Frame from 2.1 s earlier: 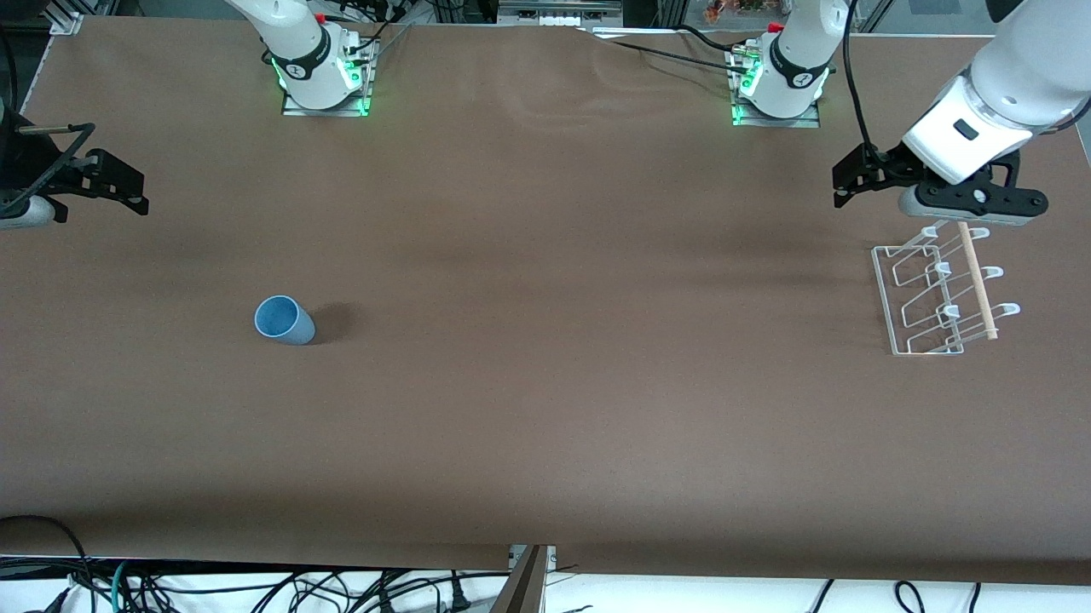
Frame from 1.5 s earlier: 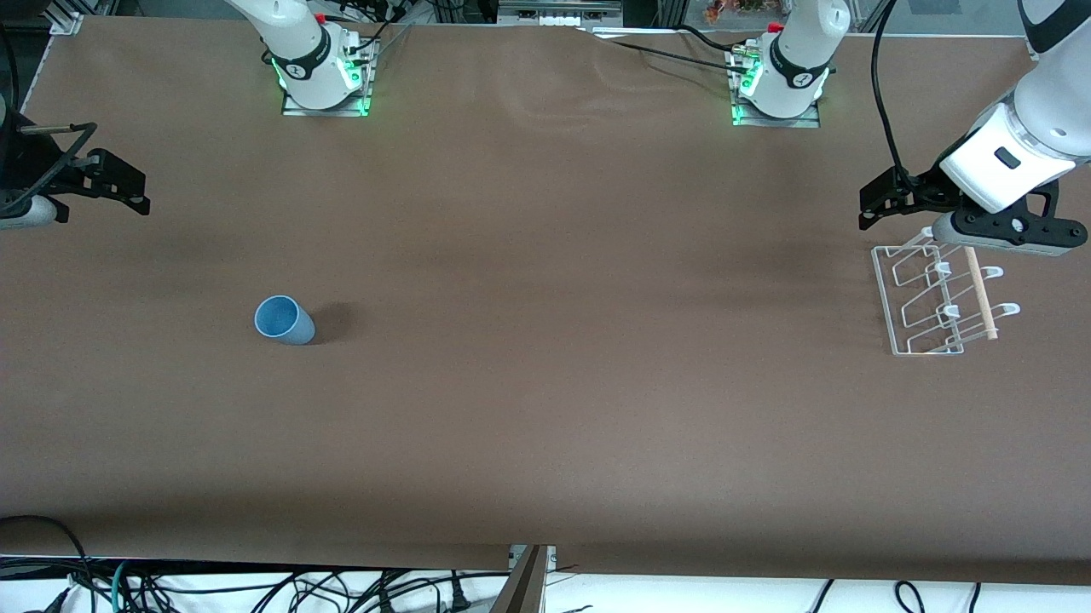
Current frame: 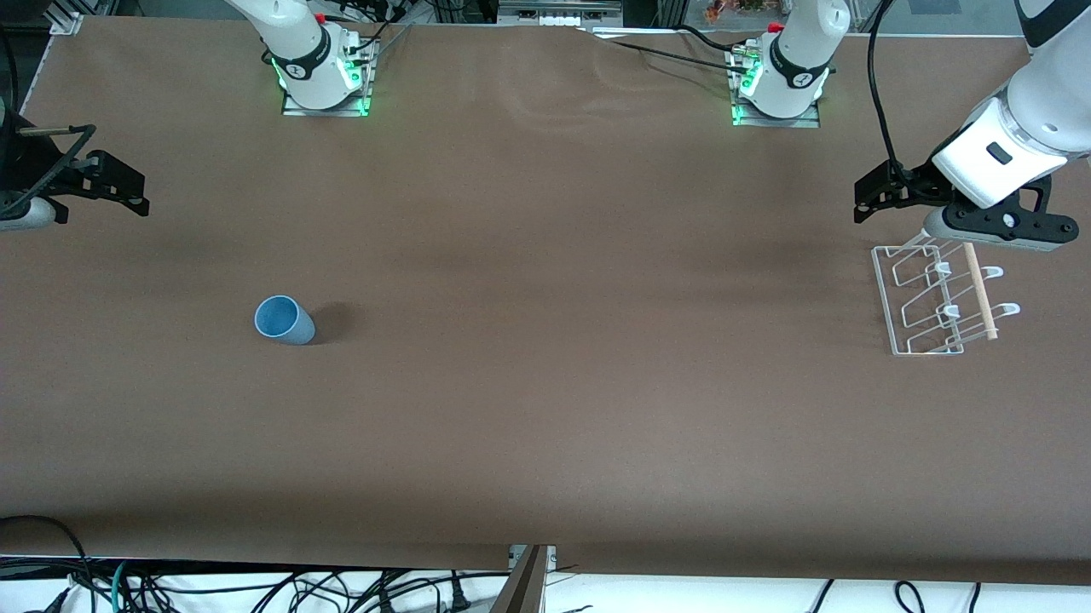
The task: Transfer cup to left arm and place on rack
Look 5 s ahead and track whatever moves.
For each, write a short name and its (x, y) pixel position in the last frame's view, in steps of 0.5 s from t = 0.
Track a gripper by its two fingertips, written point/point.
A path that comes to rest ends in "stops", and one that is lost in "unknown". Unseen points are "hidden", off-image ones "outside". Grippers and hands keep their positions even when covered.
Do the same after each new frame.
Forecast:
blue cup: (285, 320) (285, 320) (285, 320) (285, 320) (285, 320) (285, 320) (285, 320) (282, 318) (286, 320) (338, 324) (448, 308)
robot's left gripper: (858, 216)/(926, 226) (858, 216)/(926, 226) (858, 216)/(926, 225) (858, 216)/(926, 225) (858, 216)/(926, 225) (858, 216)/(926, 225) (858, 216)/(926, 225) (858, 214)/(926, 224) (858, 213)/(925, 223) (857, 212)/(925, 221) (815, 203)/(875, 216)
robot's right gripper: (69, 217)/(143, 210) (66, 218)/(140, 212) (61, 219)/(136, 214) (92, 256)/(162, 251) (157, 297)/(216, 291) (216, 316)/(265, 311) (230, 317)/(276, 314) (251, 318)/(265, 317) (259, 323)/(262, 323) (311, 325)/(314, 325) (428, 309)/(430, 309)

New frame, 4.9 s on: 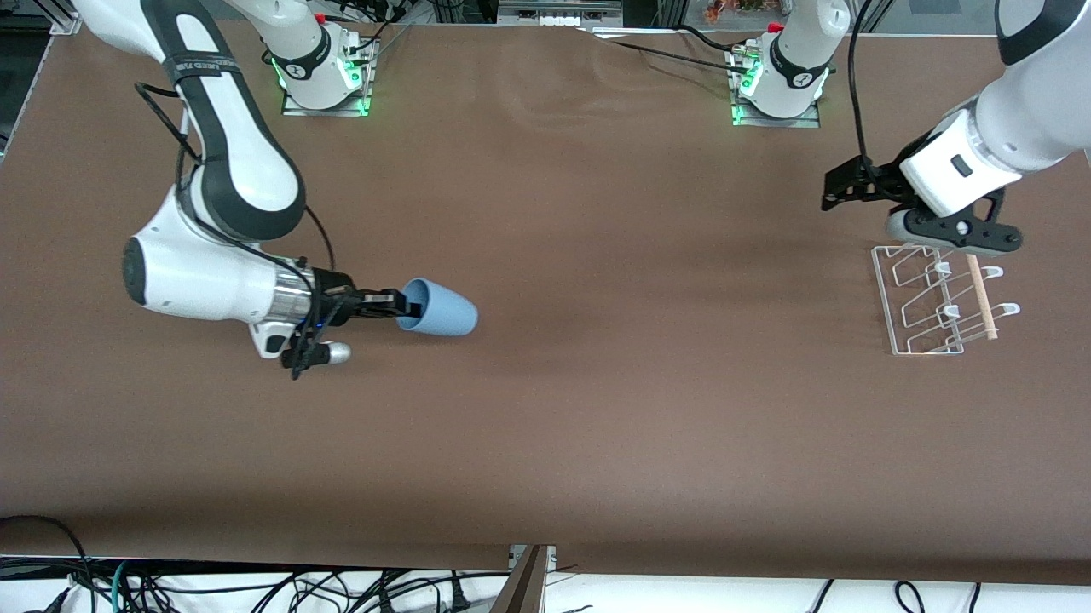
blue cup: (436, 308) (521, 303) (567, 282) (596, 266) (603, 263) (603, 259) (621, 258) (643, 258) (670, 254) (751, 233) (842, 220)
robot's left gripper: (827, 204)/(889, 216) (732, 188)/(781, 216) (690, 186)/(722, 237) (662, 218)/(681, 278) (615, 239)/(633, 297) (606, 242)/(618, 288) (604, 239)/(616, 285) (612, 231)/(623, 277) (677, 231)/(688, 275) (757, 201)/(770, 244) (834, 170)/(850, 214)
robot's right gripper: (414, 312)/(416, 312) (502, 305)/(504, 305) (560, 281)/(562, 281) (573, 271)/(575, 271) (583, 266)/(585, 266) (585, 263)/(586, 262) (580, 265)/(588, 263) (540, 277)/(565, 271) (445, 299)/(472, 291) (328, 309)/(367, 300) (231, 313)/(288, 301)

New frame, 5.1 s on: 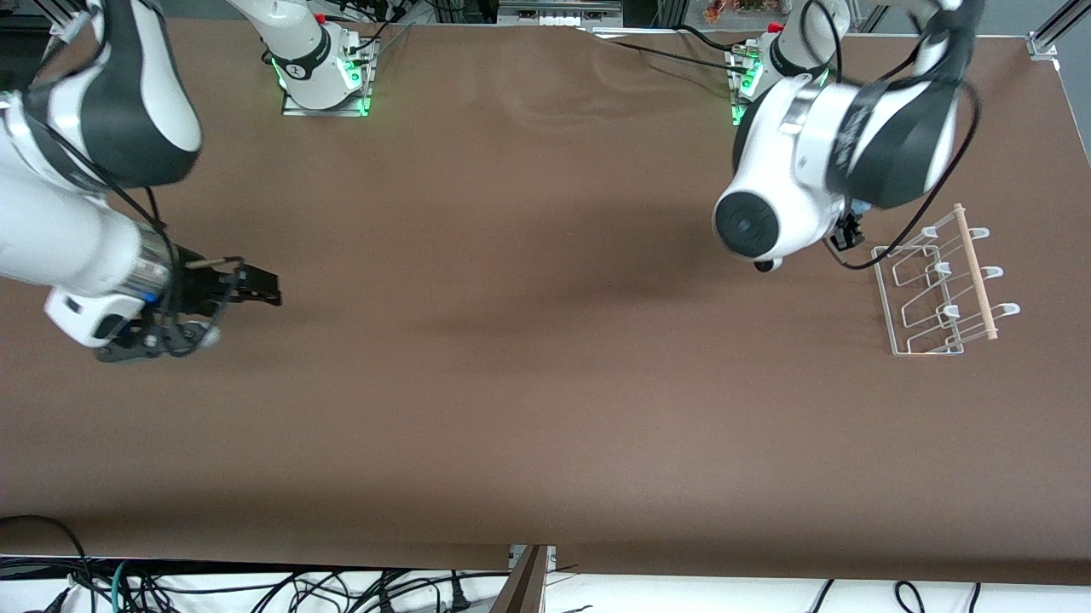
blue cup: (856, 218) hidden hidden hidden hidden hidden hidden hidden hidden hidden (921, 278)
robot's left gripper: (841, 174)/(858, 217) (865, 208)/(896, 241) (930, 215)/(972, 237) (947, 220)/(990, 241) (951, 221)/(993, 241) (948, 223)/(989, 245) (957, 225)/(998, 246) (954, 225)/(999, 248) (950, 223)/(1002, 250) (911, 220)/(971, 240) (890, 197)/(954, 217)
robot's right gripper: (214, 310)/(272, 300) (88, 281)/(156, 279) (26, 240)/(102, 244) (29, 240)/(106, 244) (33, 228)/(109, 232) stops

